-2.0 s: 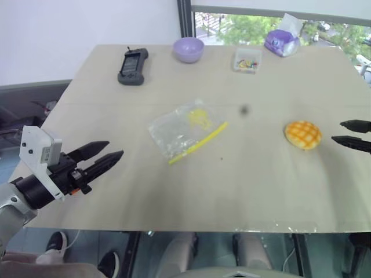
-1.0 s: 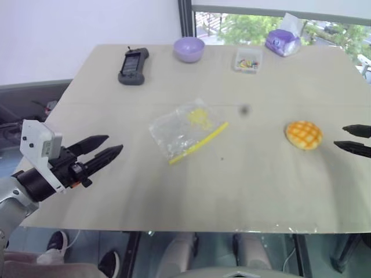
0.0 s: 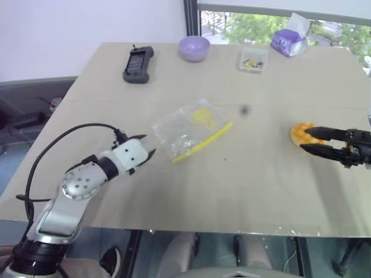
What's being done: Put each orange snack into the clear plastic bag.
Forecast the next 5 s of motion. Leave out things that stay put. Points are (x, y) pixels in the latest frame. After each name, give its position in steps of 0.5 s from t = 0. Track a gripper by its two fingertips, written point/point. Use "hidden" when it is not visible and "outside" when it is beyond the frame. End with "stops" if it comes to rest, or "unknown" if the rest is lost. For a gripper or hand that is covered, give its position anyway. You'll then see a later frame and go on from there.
clear plastic bag with yellow zip: (190, 130) (190, 130) (190, 130) (190, 130) (195, 126) (197, 120) (213, 119) (214, 120) stops
left gripper: (147, 135)/(156, 149) (158, 140)/(163, 153) (164, 126)/(169, 140) (158, 137)/(161, 151) (173, 132)/(176, 146) (176, 133)/(175, 137) (194, 125)/(193, 126) (198, 123)/(196, 126) (198, 122)/(196, 127) (199, 122)/(199, 131) (201, 125)/(204, 139)
right gripper: (304, 131)/(299, 145) (297, 135)/(296, 150) (299, 134)/(296, 149) (301, 135)/(297, 149) (300, 132)/(297, 147) (302, 131)/(297, 147) (275, 126)/(267, 142) (260, 122)/(253, 137) (249, 122)/(246, 136) (246, 123)/(247, 127) (247, 117)/(249, 121)

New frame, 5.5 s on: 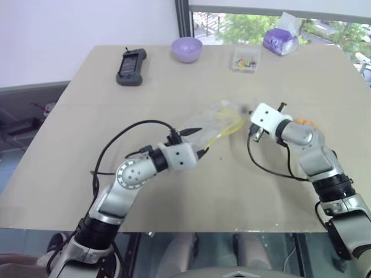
clear plastic bag with yellow zip: (214, 125) (213, 116) (211, 118) (210, 118) (209, 118) (208, 117) (207, 116) (209, 117) (210, 118) (211, 118) (213, 118)
left gripper: (202, 129)/(209, 147) (207, 133)/(214, 152) (201, 126)/(209, 145) (203, 123)/(210, 142) (204, 131)/(207, 137) (203, 133)/(204, 135) (202, 131)/(203, 133) (205, 130)/(206, 132) (207, 129)/(208, 131) (208, 127)/(209, 129) (208, 126)/(209, 128)
right gripper: (249, 112)/(250, 115) (246, 108)/(247, 111) (245, 108)/(246, 110) (243, 108)/(244, 111) (242, 110)/(243, 112) (246, 110)/(243, 119) (248, 111)/(240, 128) (234, 116)/(230, 126) (220, 120)/(221, 123) (225, 110)/(221, 129) (243, 109)/(236, 132)

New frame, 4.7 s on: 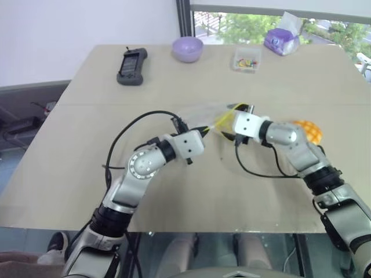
clear plastic bag with yellow zip: (211, 119) (213, 117) (214, 115) (215, 115) (216, 114) (216, 114) (217, 114) (220, 114) (217, 115) (214, 117) (211, 118)
round orange waffle snack: (302, 134) (302, 135) (302, 138) (292, 140) (265, 137) (243, 135) (241, 131) (248, 126) (247, 126) (238, 124) (228, 121)
left gripper: (209, 126)/(210, 129) (207, 126)/(208, 128) (206, 126)/(207, 128) (206, 125)/(207, 128) (207, 125)/(208, 127) (208, 125)/(210, 127) (210, 127)/(211, 129) (210, 129)/(212, 131) (211, 130)/(212, 132) (215, 128)/(216, 131) (220, 127)/(221, 129)
right gripper: (227, 106)/(221, 131) (254, 114)/(248, 132) (280, 127)/(277, 134) (281, 134)/(280, 137) (259, 131)/(257, 135) (240, 128)/(237, 133) (238, 124)/(235, 128) (245, 119)/(242, 124) (244, 118)/(241, 123) (237, 119)/(234, 123) (226, 116)/(224, 119)

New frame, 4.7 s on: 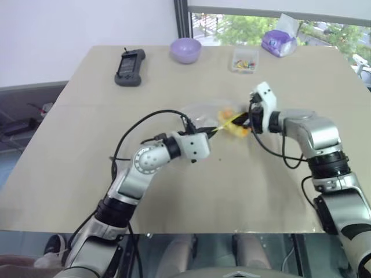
clear plastic bag with yellow zip: (213, 118) (209, 119) (210, 118) (215, 117) (220, 117) (221, 116) (221, 115) (225, 112) (231, 115) (237, 118) (238, 122)
round orange waffle snack: (234, 123) (223, 119) (222, 115) (226, 117) (228, 119) (229, 119) (230, 117) (230, 114) (233, 117) (237, 121) (239, 123)
left gripper: (217, 127)/(218, 130) (222, 127)/(223, 129) (225, 126)/(225, 129) (221, 120)/(222, 123) (215, 117)/(216, 119) (214, 116)/(215, 118) (214, 115)/(215, 118) (212, 112)/(213, 114) (211, 113)/(212, 116) (211, 114)/(212, 117) (215, 115)/(216, 117)
right gripper: (234, 118)/(231, 122) (222, 115)/(220, 117) (219, 110)/(220, 115) (232, 110)/(225, 117) (262, 121)/(255, 134) (264, 121)/(260, 132) (260, 118)/(257, 125) (259, 111)/(257, 114) (266, 110)/(264, 114) (270, 111)/(266, 120) (241, 112)/(237, 127)

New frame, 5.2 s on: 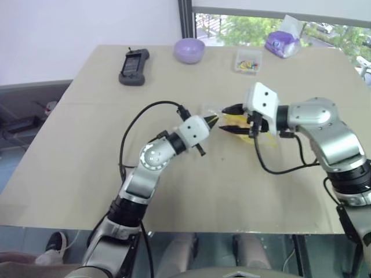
clear plastic bag with yellow zip: (238, 124) (238, 125) (237, 125) (237, 125) (236, 125) (235, 126) (235, 126) (234, 126) (234, 127) (230, 126) (228, 125)
round orange waffle snack: (239, 123) (239, 126) (239, 126) (239, 126) (239, 126) (239, 126) (239, 127) (238, 127) (239, 127) (234, 126) (231, 124)
left gripper: (217, 115)/(219, 118) (216, 119)/(217, 122) (216, 119)/(218, 122) (216, 119)/(217, 122) (215, 119)/(217, 122) (215, 119)/(217, 122) (215, 119)/(217, 122) (215, 120)/(216, 122) (216, 120)/(217, 123) (207, 121)/(209, 123) (200, 121)/(202, 123)
right gripper: (221, 111)/(219, 127) (216, 105)/(215, 122) (219, 111)/(217, 125) (218, 114)/(217, 126) (218, 116)/(217, 124) (217, 117)/(217, 122) (217, 117)/(217, 122) (217, 117)/(217, 122) (217, 118)/(217, 122) (232, 122)/(232, 126) (247, 124)/(247, 128)

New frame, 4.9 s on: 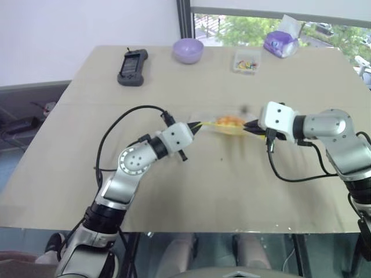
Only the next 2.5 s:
clear plastic bag with yellow zip: (228, 125) (228, 122) (230, 115) (237, 68) (235, 125) (235, 132)
round orange waffle snack: (231, 125) (230, 122) (230, 116) (238, 74) (239, 124) (240, 127)
left gripper: (201, 122)/(202, 124) (198, 118)/(199, 120) (198, 108)/(200, 111) (203, 49)/(205, 52) (196, 124)/(200, 130) (179, 124)/(186, 135)
right gripper: (243, 125)/(243, 129) (263, 123)/(263, 127) (265, 108)/(264, 112) (279, 49)/(277, 53) (281, 125)/(279, 130) (296, 130)/(293, 137)

